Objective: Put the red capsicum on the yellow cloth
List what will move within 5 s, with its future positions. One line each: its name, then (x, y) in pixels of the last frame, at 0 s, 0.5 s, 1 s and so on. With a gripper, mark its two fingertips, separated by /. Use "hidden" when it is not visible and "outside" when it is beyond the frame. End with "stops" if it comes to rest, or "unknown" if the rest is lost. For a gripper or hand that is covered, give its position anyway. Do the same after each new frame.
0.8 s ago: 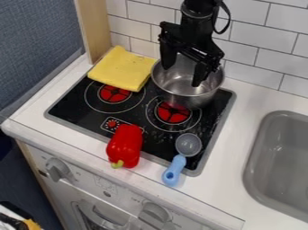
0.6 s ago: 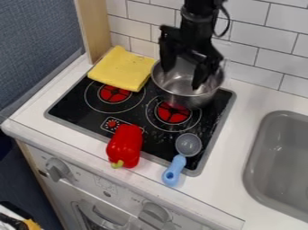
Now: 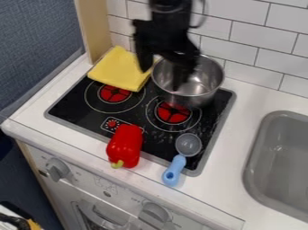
red capsicum: (125, 146) (123, 146) (115, 146) (112, 134) (117, 103) (125, 71) (129, 59) (129, 61) (127, 63) (124, 60) (121, 57)
black robot gripper: (144, 72)/(175, 90) (99, 124)/(127, 141) (95, 140)/(125, 157) (95, 135)/(128, 149) (101, 103)/(135, 114) (110, 72)/(141, 82) (114, 61)/(144, 70) (114, 63)/(143, 71) (112, 65)/(142, 72) (109, 60)/(139, 67) (106, 54)/(136, 62)

